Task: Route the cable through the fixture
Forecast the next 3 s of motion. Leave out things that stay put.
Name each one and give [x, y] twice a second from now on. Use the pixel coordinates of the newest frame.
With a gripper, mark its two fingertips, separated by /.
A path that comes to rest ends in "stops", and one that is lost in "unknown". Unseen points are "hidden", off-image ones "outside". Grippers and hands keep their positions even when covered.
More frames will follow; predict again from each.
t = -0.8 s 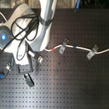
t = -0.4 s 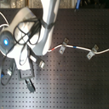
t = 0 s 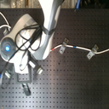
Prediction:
robot's right gripper: [28, 53]/[28, 52] [24, 50]/[24, 49] [24, 49]/[24, 48] [24, 48]/[25, 47] [24, 47]/[25, 46] [25, 46]/[26, 45] [25, 45]/[26, 44]

